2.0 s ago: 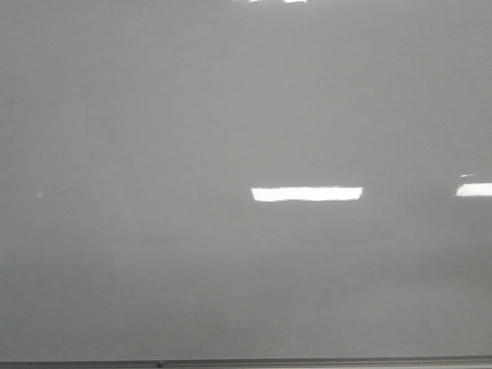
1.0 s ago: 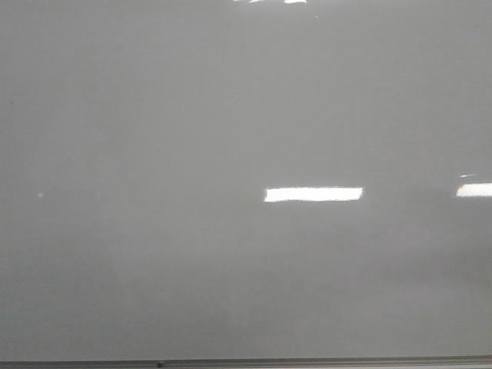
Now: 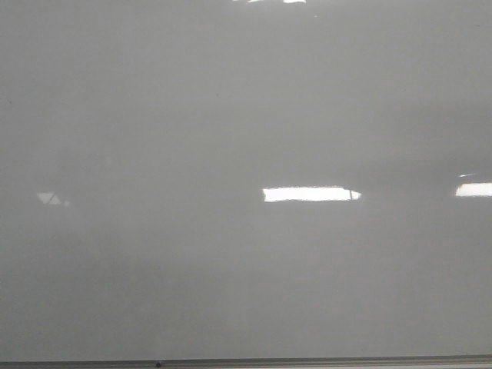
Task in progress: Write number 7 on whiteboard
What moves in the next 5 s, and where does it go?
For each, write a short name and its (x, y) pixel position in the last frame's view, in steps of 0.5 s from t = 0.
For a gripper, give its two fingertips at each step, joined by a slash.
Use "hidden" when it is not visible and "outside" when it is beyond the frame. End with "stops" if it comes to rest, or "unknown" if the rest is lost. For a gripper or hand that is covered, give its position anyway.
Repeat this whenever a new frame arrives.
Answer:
whiteboard marker with taped red piece: hidden hidden hidden hidden hidden hidden hidden hidden (168, 91) (175, 87) (184, 85)
left gripper: outside outside outside outside outside outside outside outside (119, 149)/(117, 101) (130, 144)/(128, 96) (142, 141)/(140, 89)
right gripper: outside outside outside outside outside outside outside outside (391, 59)/(351, 12) (298, 72)/(261, 32) (221, 83)/(187, 49)

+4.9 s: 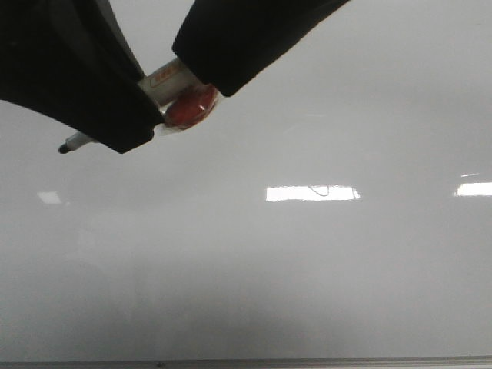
whiteboard marker with taped red piece: (181, 85) (195, 85) (303, 41) (314, 18) (273, 36) (262, 41) (357, 39) (326, 122) (323, 88) (235, 39) (191, 49)
left gripper: (140, 140)/(137, 92) (156, 146)/(159, 68) (162, 119)/(173, 86) (163, 105)/(177, 80) (163, 103)/(177, 78) (163, 103)/(177, 78) (163, 103)/(177, 78) (163, 103)/(177, 79) (163, 117)/(176, 90) (163, 133)/(168, 73) (164, 127)/(162, 69)
right gripper: (218, 83)/(184, 49) (238, 85)/(202, 49) (342, 37)/(319, 13) (350, 16)/(334, 1) (295, 34)/(283, 18) (280, 40)/(270, 23) (379, 39)/(368, 21) (349, 122)/(337, 104) (359, 89)/(337, 64) (292, 38)/(265, 16) (245, 50)/(214, 23)

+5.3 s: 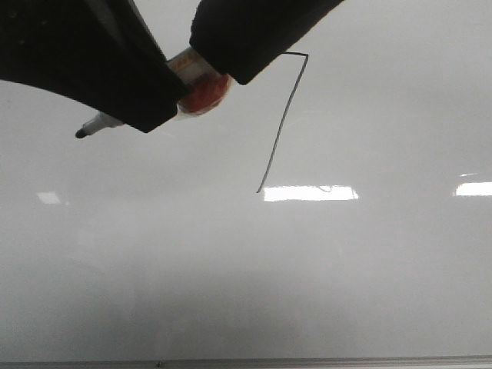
whiteboard marker with taped red piece: (188, 71) (185, 72) (108, 69) (2, 66) hidden hidden hidden hidden hidden hidden hidden
right gripper: (234, 74)/(199, 40) (242, 60)/(203, 24) (254, 38)/(208, 0) outside outside outside outside outside outside outside outside

